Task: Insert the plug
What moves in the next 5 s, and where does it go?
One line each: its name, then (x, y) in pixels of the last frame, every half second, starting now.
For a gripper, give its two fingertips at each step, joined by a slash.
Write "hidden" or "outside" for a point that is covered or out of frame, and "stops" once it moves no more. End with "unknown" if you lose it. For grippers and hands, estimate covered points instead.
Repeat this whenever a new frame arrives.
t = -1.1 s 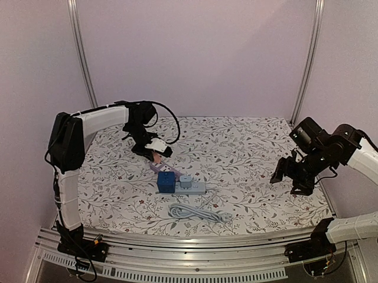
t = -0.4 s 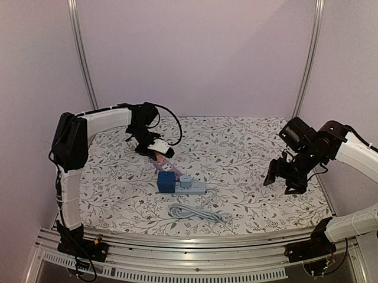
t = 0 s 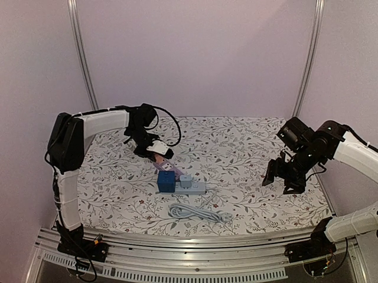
pink cube plug: (159, 158) (153, 164) (148, 176) (146, 175) stops
purple power strip: (168, 170) (164, 174) (160, 180) stops
robot's left gripper: (157, 156)/(154, 161) (151, 164)/(150, 169) (146, 176)/(147, 181) (143, 174)/(144, 179) (142, 174)/(143, 178) (144, 174)/(144, 179) (144, 173)/(144, 177) (144, 173)/(144, 178) (144, 174)/(144, 178) (145, 173)/(145, 178) (143, 168)/(143, 184)
robot's right gripper: (263, 184)/(283, 192) (257, 180)/(276, 189) (257, 176)/(275, 186) (259, 176)/(276, 186) (264, 174)/(281, 186) (264, 174)/(281, 186) (264, 175)/(280, 186) (264, 175)/(281, 186) (262, 176)/(279, 187) (261, 175)/(279, 185) (260, 174)/(278, 184)

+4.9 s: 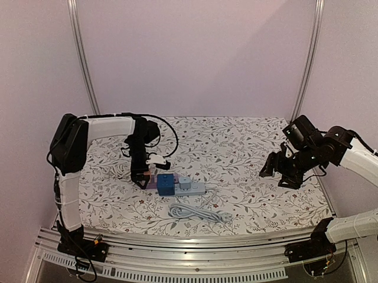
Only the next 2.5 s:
robot's left gripper: (143, 173)/(143, 188) (135, 144)/(141, 162) (118, 140)/(130, 159) (112, 138)/(127, 154) (105, 133)/(127, 140) (96, 129)/(119, 131)
robot's right gripper: (260, 174)/(278, 184) (252, 165)/(272, 173) (237, 146)/(259, 150) (232, 127)/(254, 133) (236, 105)/(260, 113) (231, 97)/(254, 105)

